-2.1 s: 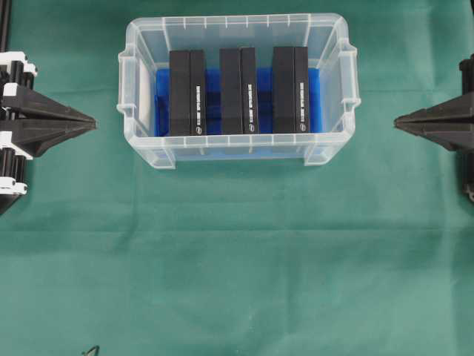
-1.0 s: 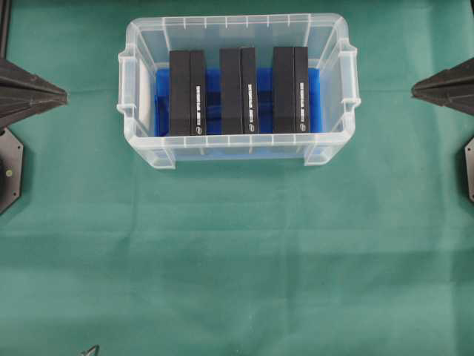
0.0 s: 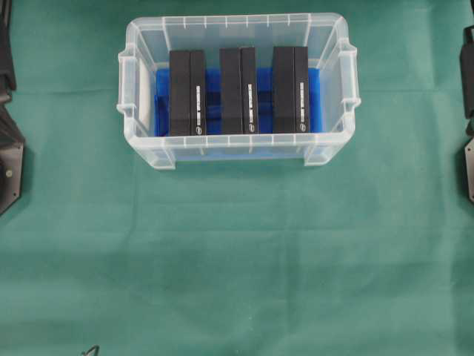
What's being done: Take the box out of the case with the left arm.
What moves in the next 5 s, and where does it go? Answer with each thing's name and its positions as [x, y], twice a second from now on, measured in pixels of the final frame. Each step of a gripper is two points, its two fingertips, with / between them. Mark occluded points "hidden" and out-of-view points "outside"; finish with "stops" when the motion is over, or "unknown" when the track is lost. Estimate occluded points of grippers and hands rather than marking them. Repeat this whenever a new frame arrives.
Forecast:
left gripper: outside outside outside outside [0, 71]/[20, 70] [0, 65]/[22, 65] [0, 65]/[30, 65] [0, 64]/[32, 64] [19, 60]/[59, 60] [82, 58]/[127, 57] [155, 56]/[207, 53]

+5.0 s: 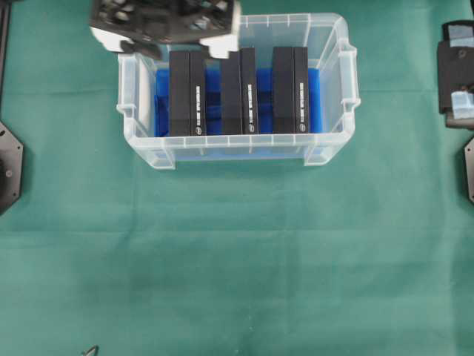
left gripper: [156, 56]/[207, 53] [210, 57]/[263, 56] [220, 62]/[271, 64] [220, 62]/[271, 65] [220, 63]/[271, 65] [219, 66]/[269, 69] [216, 79]/[265, 82] [214, 95]/[262, 96] [214, 100]/[261, 101] [213, 104]/[260, 104] [224, 104]/[262, 103]

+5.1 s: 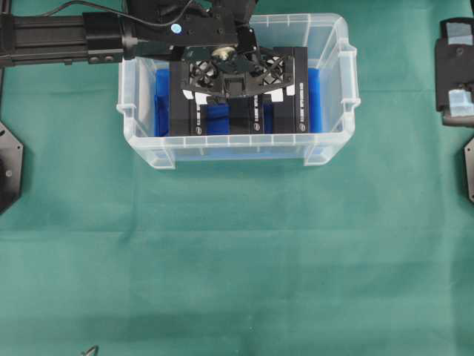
black cardboard box: [245, 98] [247, 89] [249, 79] [250, 70] [243, 58] [241, 53] [241, 53] [241, 53] [241, 57] [243, 77] [246, 144]
left gripper: [227, 104]/[263, 102] [227, 90]/[266, 88] [228, 76]/[269, 74] [228, 62]/[273, 60] [219, 46]/[268, 43] [215, 39]/[266, 36] [215, 39]/[266, 36] [215, 39]/[266, 36] [215, 43]/[266, 40] [218, 67]/[268, 64] [220, 139]/[271, 137]

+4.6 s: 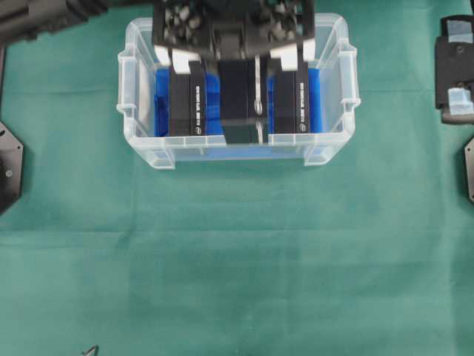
black cardboard box: [243, 82] [247, 161] [236, 221] [232, 218] [229, 220] [225, 223] [220, 227] [215, 231] stops
left gripper: [218, 72]/[269, 69] [221, 157]/[272, 155] [211, 229]/[262, 227] [208, 227]/[257, 225] [207, 229]/[251, 228] [205, 231]/[245, 230] [201, 233]/[238, 232] [197, 237]/[233, 237] [193, 238]/[241, 239] [188, 237]/[241, 238] [187, 228]/[243, 233]

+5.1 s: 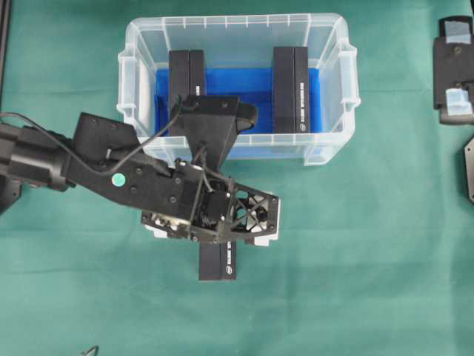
left gripper: [187, 226]/[244, 231] [164, 224]/[223, 229] [112, 218]/[170, 224] [42, 212]/[96, 218] [0, 180]/[50, 186] [0, 110]/[48, 114] [13, 78]/[59, 81] [22, 78]/[67, 80] [42, 78]/[87, 81] [104, 75]/[154, 78] [158, 74]/[208, 76]

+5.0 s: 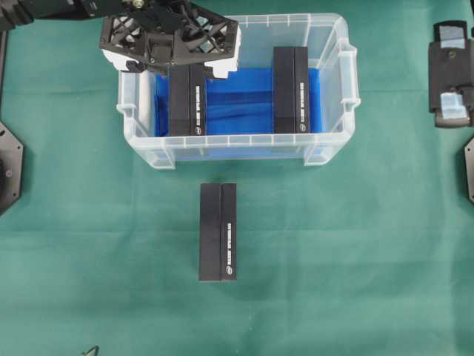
left gripper: [159, 74]/[208, 76] [159, 75]/[208, 77] [159, 75]/[208, 77] [158, 76]/[208, 78] [156, 85]/[205, 86] [157, 94]/[205, 93] [159, 101]/[206, 100] [162, 105]/[207, 103] [162, 105]/[206, 103] [161, 103]/[203, 101] [161, 101]/[200, 99]

